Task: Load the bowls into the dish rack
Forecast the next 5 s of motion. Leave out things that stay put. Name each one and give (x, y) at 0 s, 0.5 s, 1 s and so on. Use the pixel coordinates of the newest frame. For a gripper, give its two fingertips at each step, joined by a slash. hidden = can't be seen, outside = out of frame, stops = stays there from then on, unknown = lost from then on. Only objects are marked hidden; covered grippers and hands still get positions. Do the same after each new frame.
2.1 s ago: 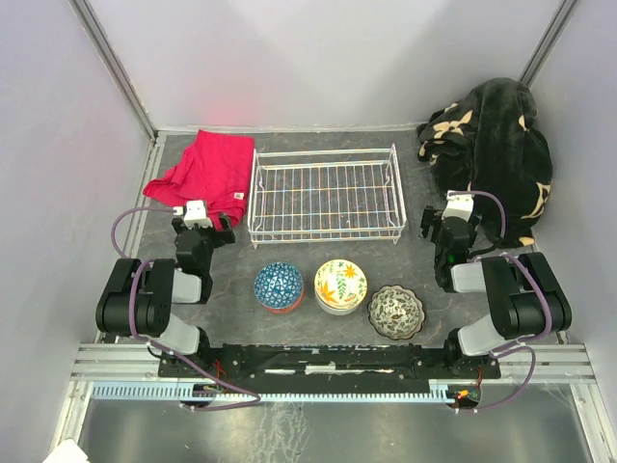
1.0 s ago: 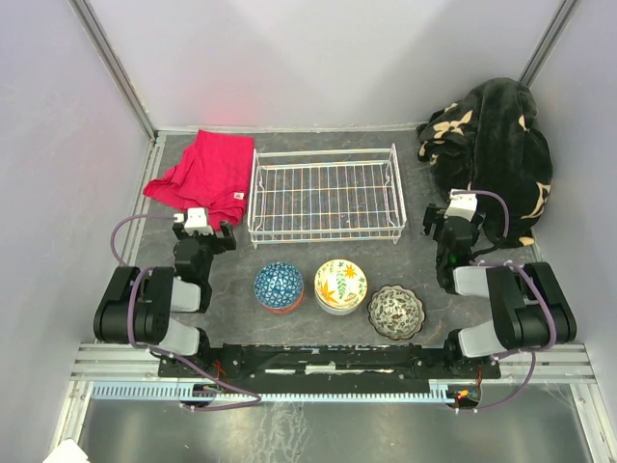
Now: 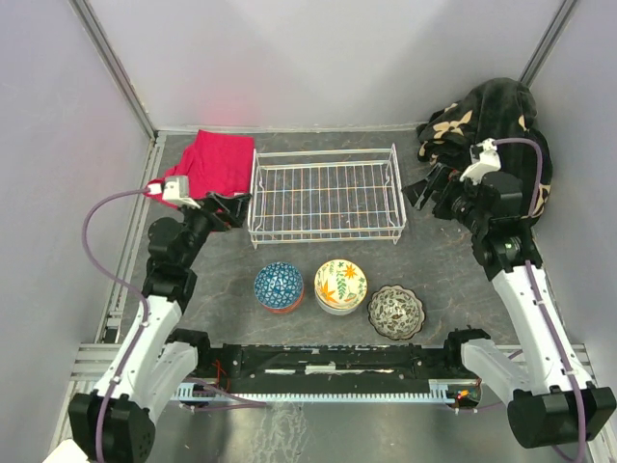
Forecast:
robot's left gripper: (225, 195)/(249, 194) (260, 214)/(280, 213) (271, 225)/(288, 221) (247, 217)/(268, 211) (238, 222)/(260, 214) stops
robot's right gripper: (404, 188)/(431, 194) (376, 210)/(391, 219) (359, 222)/(377, 226) (328, 254)/(349, 244) (321, 274)/(335, 263) (309, 285)/(320, 275) (312, 284)/(321, 276) (312, 287)/(319, 280) (314, 291)/(324, 280) (317, 289)/(317, 289) (317, 286)/(317, 286)

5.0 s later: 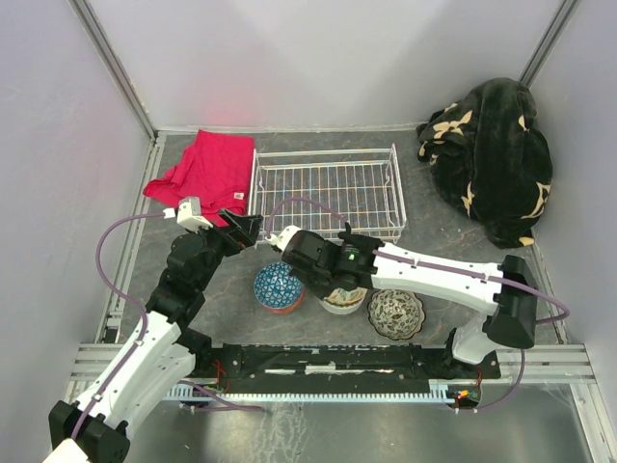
white bowl with orange flowers: (340, 285) (340, 285) (340, 285) (340, 285) (340, 285) (340, 285) (340, 282) hidden hidden hidden (340, 235)
robot's right gripper: (317, 286)/(317, 286) (308, 302)/(325, 279) (312, 278)/(340, 255) (314, 265)/(339, 252) (314, 271)/(337, 262) (314, 276)/(333, 269) (317, 278)/(318, 278) (319, 279)/(319, 279) (318, 275)/(318, 275) (318, 265)/(318, 265) (330, 221)/(330, 221)

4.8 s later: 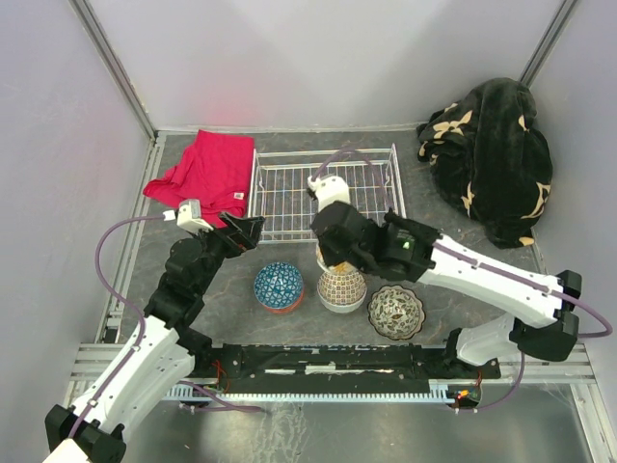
white bowl with orange flowers: (335, 256) (349, 190) (357, 174) (358, 173) (360, 172) (362, 171) (364, 169) (367, 168) (371, 168) (375, 169) (376, 169)
robot's right gripper: (323, 242)/(323, 242) (342, 173)/(342, 173) (355, 152)/(355, 152) (359, 152)/(359, 152) (363, 153)/(363, 153) (368, 152)/(368, 152) (373, 151)/(373, 151) (380, 151)/(380, 151) (387, 152)/(387, 152) (395, 158)/(396, 159) (394, 161)/(399, 164)

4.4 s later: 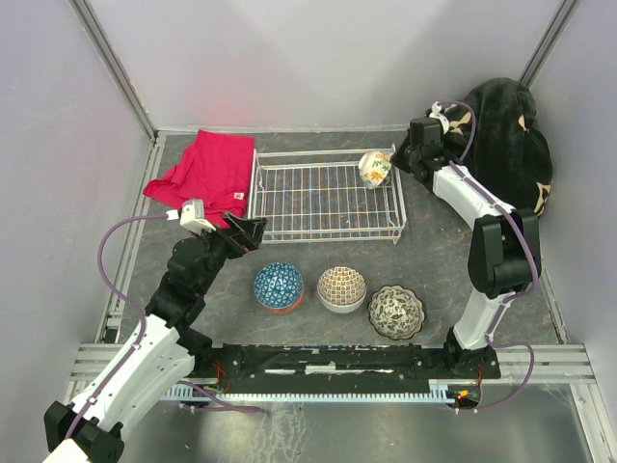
robot's right gripper: (395, 158)/(395, 158) (393, 161)/(398, 164) (396, 163)/(408, 170) (378, 191)/(401, 196) (381, 270)/(402, 269) (370, 306)/(384, 300) (366, 322)/(382, 313) (361, 313)/(377, 304) (360, 310)/(376, 301) (315, 307)/(330, 293) (284, 320)/(294, 303)

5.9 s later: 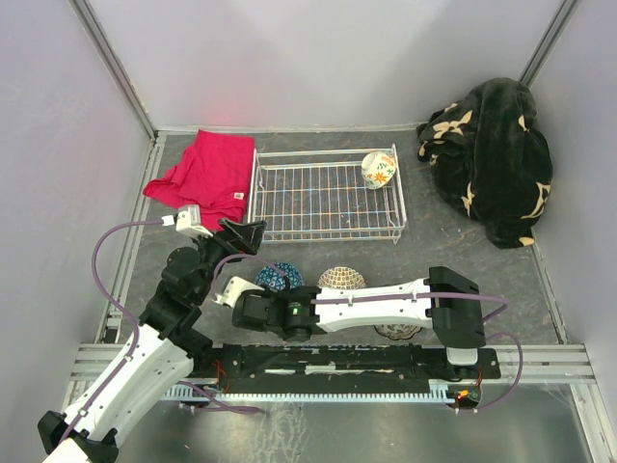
patterned bowl with blue interior: (279, 286) (281, 283) (283, 280) (294, 264) (325, 200) (341, 164) (337, 164) (334, 171) stops
robot's right gripper: (272, 318)/(280, 302) (275, 312)/(278, 303) (274, 303)/(274, 303) (273, 290)/(273, 290) (315, 201)/(315, 201) (338, 156)/(338, 156) (332, 162)/(332, 162) stops

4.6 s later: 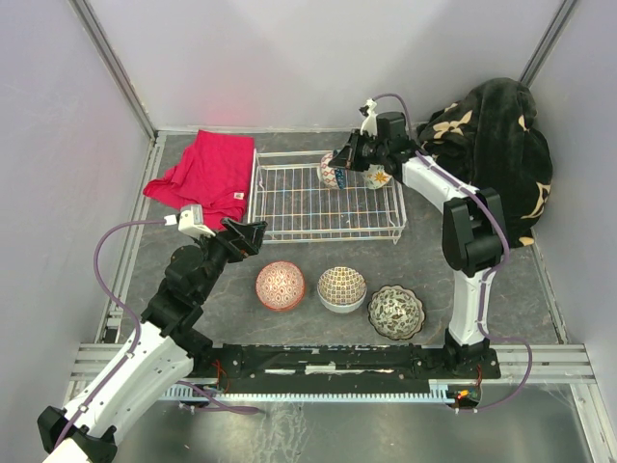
patterned bowl with blue interior: (332, 171) (333, 171) (334, 171) (335, 171) (335, 171) (335, 171) (337, 171) (340, 169) (345, 168) (351, 170) (352, 170)
robot's right gripper: (331, 164)/(331, 164) (336, 164)/(336, 164) (338, 164)/(338, 164) (339, 165)/(339, 165) (340, 165)/(340, 165) (342, 166)/(342, 166) (346, 166)/(346, 166) (351, 165)/(351, 165) (357, 168)/(357, 168) (366, 178)/(367, 178) (363, 175)/(375, 179)

